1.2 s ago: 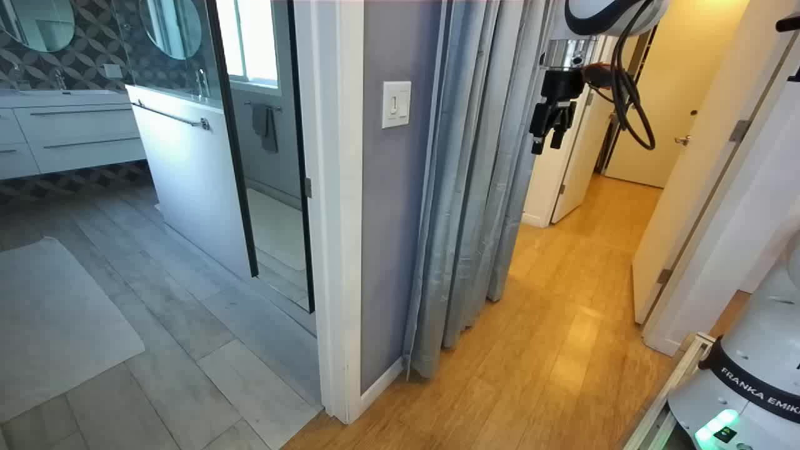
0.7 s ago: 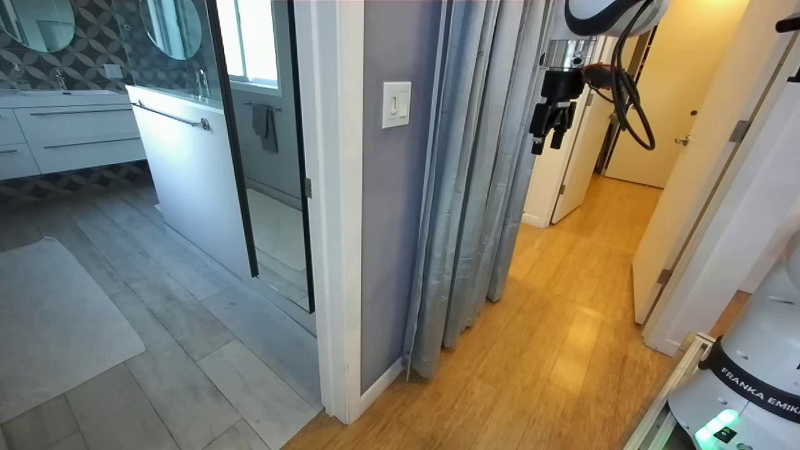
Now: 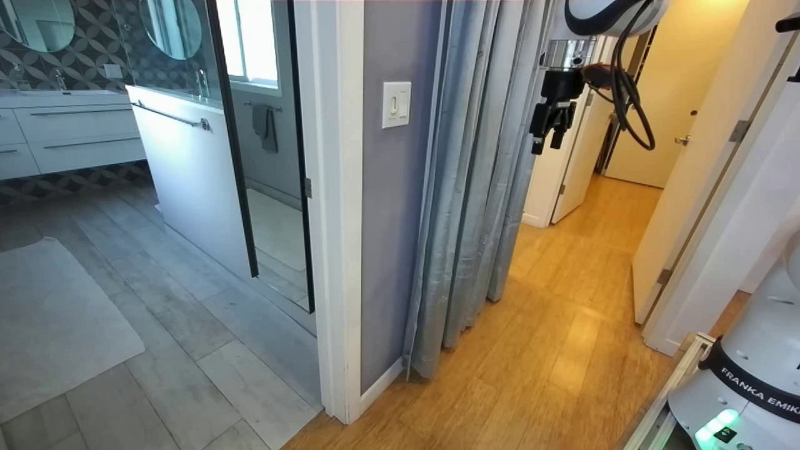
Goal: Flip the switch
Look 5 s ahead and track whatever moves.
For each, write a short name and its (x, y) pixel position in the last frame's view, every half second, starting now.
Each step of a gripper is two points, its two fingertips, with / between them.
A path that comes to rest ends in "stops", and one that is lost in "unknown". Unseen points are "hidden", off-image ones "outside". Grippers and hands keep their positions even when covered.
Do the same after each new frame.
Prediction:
gripper: (554, 148)/(537, 153) (552, 146)/(535, 151) (510, 141)/(492, 135) (452, 138)/(446, 132) (415, 120)/(415, 120) (412, 119)/(412, 119) (403, 120)/(403, 119) (398, 122)/(398, 122) stops

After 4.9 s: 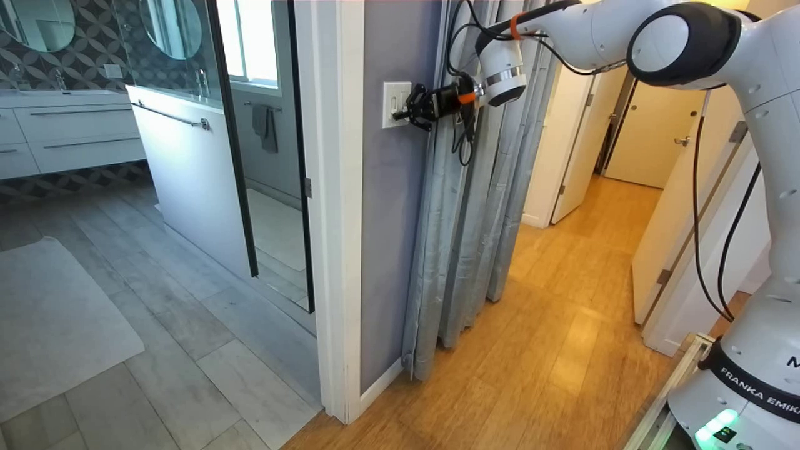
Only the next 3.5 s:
gripper: (395, 119)/(395, 119) (395, 119)/(395, 119) (395, 110)/(395, 109) (399, 111)/(398, 110) (422, 114)/(422, 113) (450, 110)/(450, 109) (482, 94)/(471, 88) (517, 93)/(496, 88)

